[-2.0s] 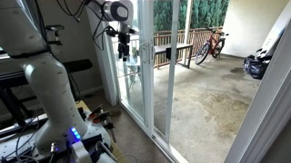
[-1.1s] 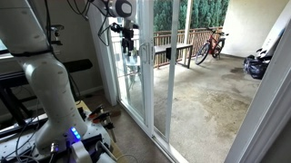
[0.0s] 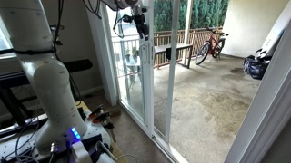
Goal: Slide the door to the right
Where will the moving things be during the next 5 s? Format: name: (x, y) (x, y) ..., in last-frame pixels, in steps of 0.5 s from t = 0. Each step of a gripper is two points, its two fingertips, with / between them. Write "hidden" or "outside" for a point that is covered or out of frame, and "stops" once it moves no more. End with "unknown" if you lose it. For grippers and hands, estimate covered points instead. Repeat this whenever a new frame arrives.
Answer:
white-framed sliding glass door: (133, 63) (133, 63) (133, 63) (133, 63) (133, 63) (135, 64) (138, 65) (142, 66) (147, 68) (151, 70) (154, 71)
gripper: (147, 40)/(143, 39) (150, 41)/(145, 39) (150, 43)/(146, 41) (150, 47)/(145, 44) (150, 48)/(146, 46) (150, 48)/(147, 45) (154, 49)/(151, 46) (159, 51)/(156, 48) (165, 53)/(163, 49) (171, 56)/(169, 51) (176, 58)/(175, 52)

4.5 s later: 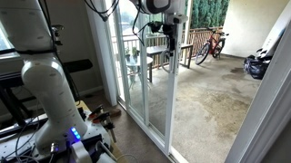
white-framed sliding glass door: (151, 70) (154, 71) (157, 72) stops
gripper: (171, 56)/(169, 51) (177, 58)/(175, 52) (177, 62)/(175, 55) (176, 65)/(175, 58) (174, 60)/(172, 53) (181, 53)/(179, 46) (186, 57)/(184, 50) (184, 57)/(182, 50) (184, 57)/(181, 51) (183, 59)/(180, 52) (183, 60)/(180, 54)

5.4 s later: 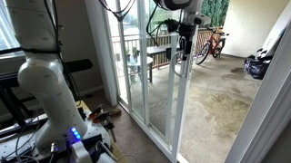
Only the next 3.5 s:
white-framed sliding glass door: (158, 72) (163, 74) (171, 76) (183, 78) (191, 79) (194, 79) stops
gripper: (184, 60)/(181, 54) (191, 62)/(188, 55) (203, 67)/(201, 58) (219, 74)/(218, 63) (239, 81)/(235, 67) (211, 96)/(204, 84) (204, 107)/(196, 96) (201, 111)/(193, 100)

